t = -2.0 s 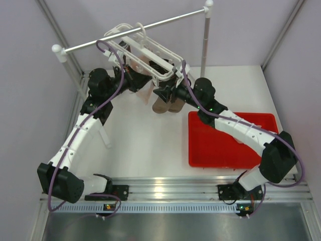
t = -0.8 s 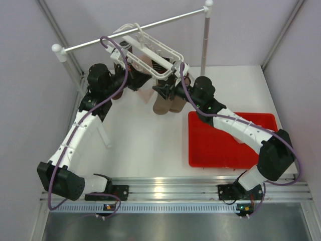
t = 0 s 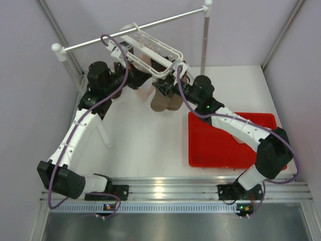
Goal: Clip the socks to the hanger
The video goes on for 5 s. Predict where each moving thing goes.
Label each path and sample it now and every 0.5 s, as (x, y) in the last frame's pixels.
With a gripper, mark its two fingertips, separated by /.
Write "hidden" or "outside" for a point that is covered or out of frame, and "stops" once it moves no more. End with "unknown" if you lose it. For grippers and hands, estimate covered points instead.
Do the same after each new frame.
white clip hanger: (148, 51) (148, 52) (145, 54) (145, 54) (145, 53) (145, 53) (145, 53) (144, 53) (143, 53) (142, 52) (140, 52)
robot's left gripper: (151, 75)/(151, 75) (151, 77)/(151, 77) (149, 86)/(154, 88) (150, 81)/(159, 84) (152, 80)/(160, 83) (149, 77)/(157, 80) (149, 76)/(157, 79) (151, 74)/(159, 76) (154, 75)/(158, 76) stops

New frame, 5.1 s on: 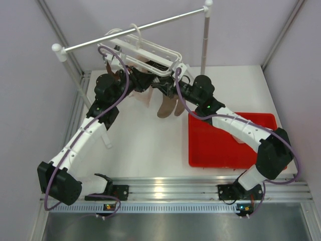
white clip hanger: (140, 52) (140, 52) (139, 52) (139, 52) (138, 51) (137, 51) stops
robot's right gripper: (153, 82)/(154, 81) (153, 83)/(155, 81) (154, 82)/(155, 81) (154, 82)/(155, 81) (154, 87)/(158, 81) (153, 80)/(154, 79) (153, 80)/(154, 79) (153, 81)/(154, 80) (151, 88)/(157, 79) (166, 115)/(172, 97) (226, 118)/(232, 111)

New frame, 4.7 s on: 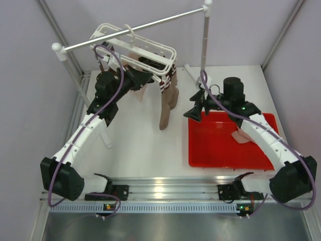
pink sock: (249, 134) (249, 134) (246, 131) (243, 127) (233, 128) (224, 135) (222, 136) (222, 136) (222, 136) (215, 132) (213, 126)
robot's right gripper: (184, 114)/(190, 100) (239, 124)/(244, 118) (243, 131)/(249, 126) (241, 129)/(241, 129) (213, 131)/(215, 129) (211, 133)/(213, 126) (225, 142)/(223, 132) (222, 141)/(222, 141) (224, 137)/(224, 137) (216, 127)/(215, 124) (216, 126)/(217, 122)

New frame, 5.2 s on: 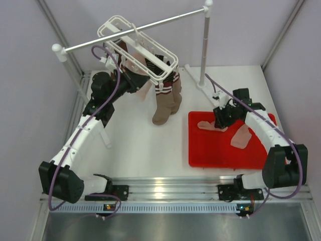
pink sock: (213, 126) (213, 126) (212, 128) (212, 129) (212, 129) (212, 128) (212, 128) (208, 126) (190, 119) (169, 108) (154, 99)
robot's right gripper: (215, 126)/(219, 123) (207, 121)/(213, 121) (205, 124)/(214, 125) (207, 120)/(215, 121) (205, 131)/(212, 132) (206, 128)/(214, 130) (209, 127)/(210, 127) (211, 119)/(211, 119) (188, 117)/(189, 117) (152, 105)/(153, 105) (158, 91)/(158, 91)

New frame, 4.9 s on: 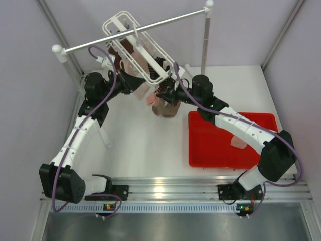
brown sock with striped cuff: (160, 101) (158, 102) (157, 101) (158, 100) (159, 97) (168, 95) (178, 91) (179, 93) (173, 98) (165, 102) (169, 101)
pink sock: (154, 99) (155, 96) (155, 94) (155, 92) (153, 91) (160, 86) (163, 84) (161, 85) (156, 86) (149, 86) (154, 88)
robot's left gripper: (144, 80)/(145, 80) (145, 81)/(145, 81) (146, 81)/(147, 81) (146, 81)/(147, 81) (145, 86)/(149, 86) (133, 89)/(139, 89) (133, 82)/(139, 83) (141, 77)/(149, 79) (139, 69)/(146, 70) (143, 69)/(143, 69) (142, 71)/(142, 71)
robot's right gripper: (157, 94)/(157, 94) (158, 89)/(158, 88) (157, 87)/(157, 86) (156, 85)/(156, 85) (156, 85)/(156, 84) (164, 79)/(164, 79) (175, 79)/(179, 75) (173, 84)/(182, 72) (161, 92)/(167, 81) (148, 89)/(153, 83) (141, 84)/(146, 78)

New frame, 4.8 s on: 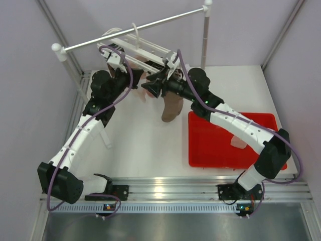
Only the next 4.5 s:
white clip hanger: (138, 52) (134, 52) (134, 53) (135, 53) (135, 54) (136, 53) (136, 53) (134, 53) (132, 54) (131, 54)
brown sock with striped cuff: (171, 102) (167, 99) (179, 92) (176, 94) (175, 94) (174, 96) stops
pink sock: (151, 89) (157, 86) (160, 84) (157, 83) (153, 82) (152, 84) stops
robot's left gripper: (142, 70)/(142, 70) (142, 72)/(142, 72) (141, 74)/(141, 74) (142, 74)/(142, 74) (142, 75)/(142, 75) (143, 74)/(143, 74) (131, 70)/(138, 71) (132, 71)/(140, 70) (135, 71)/(141, 70) (138, 69)/(138, 69)
robot's right gripper: (141, 84)/(146, 78) (142, 85)/(150, 75) (142, 79)/(152, 67) (141, 82)/(149, 71) (141, 78)/(148, 69) (142, 73)/(144, 71) (140, 75)/(141, 73) (140, 77)/(141, 75) (139, 77)/(140, 76) (137, 80)/(141, 74)

